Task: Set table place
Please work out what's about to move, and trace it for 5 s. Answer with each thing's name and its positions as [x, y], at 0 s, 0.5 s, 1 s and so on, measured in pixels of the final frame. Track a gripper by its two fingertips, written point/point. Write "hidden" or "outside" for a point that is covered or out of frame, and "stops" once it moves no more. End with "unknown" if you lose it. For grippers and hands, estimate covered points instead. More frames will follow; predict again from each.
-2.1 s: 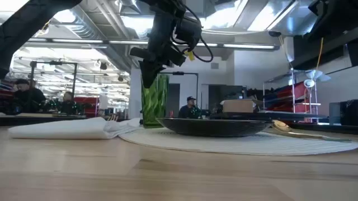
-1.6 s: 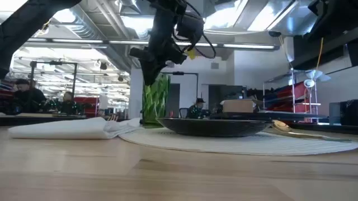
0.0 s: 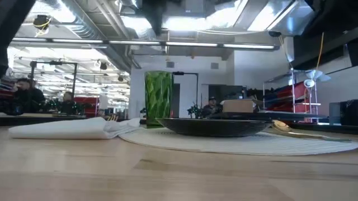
green textured drinking glass: [159, 99] [159, 99] [159, 99] [159, 99] [159, 99] [159, 99] [159, 99] [159, 99] [159, 99] [164, 99] [200, 86]
left gripper: [156, 35]/[158, 35] outside outside outside outside [116, 10]/[117, 11] [110, 16]/[111, 17] [109, 26]/[110, 27] [109, 31]/[110, 32] stops
right gripper: [302, 35]/[304, 36] [276, 10]/[278, 12] [244, 11]/[246, 12] [226, 15]/[229, 17] [209, 20]/[213, 23] [193, 31]/[199, 35] [180, 54]/[187, 58] [167, 67]/[174, 71] [167, 82]/[175, 85] [173, 87]/[176, 87] [207, 69]/[210, 70]

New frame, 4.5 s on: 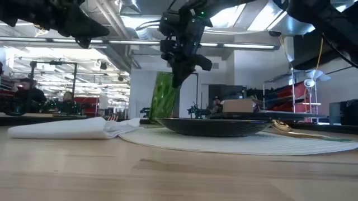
green textured drinking glass: [164, 99] [200, 86] [232, 84] [252, 95] [257, 100] stops
right gripper: [173, 87]/[176, 87] [207, 69]/[210, 70] [240, 67]/[242, 67] [260, 82]/[263, 82] [264, 87]/[267, 87] [263, 87]/[266, 87] [263, 87]/[266, 87] [263, 87]/[266, 87] [264, 87]/[267, 87] [264, 87]/[272, 86] [260, 79]/[273, 77]

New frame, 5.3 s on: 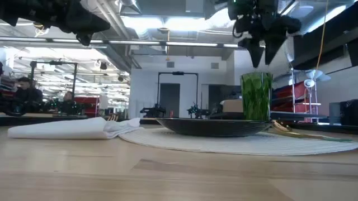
left gripper: [110, 25]/[111, 26] [92, 5]/[93, 6] [78, 2]/[79, 3] [73, 4]/[74, 5] [82, 6]/[83, 7] [90, 23]/[91, 24] [92, 28]/[93, 29] [92, 41]/[93, 42] [95, 45]/[97, 47] [92, 43]/[93, 44] [90, 45]/[91, 47]
right gripper: [256, 68]/[267, 65] [257, 45]/[266, 42] [276, 28]/[280, 27] [296, 17]/[298, 18] [271, 14]/[273, 15] [264, 28]/[266, 29] [268, 32]/[270, 33] [273, 51]/[274, 52] [275, 56]/[277, 57] [278, 55]/[279, 57] [279, 56]/[280, 57]

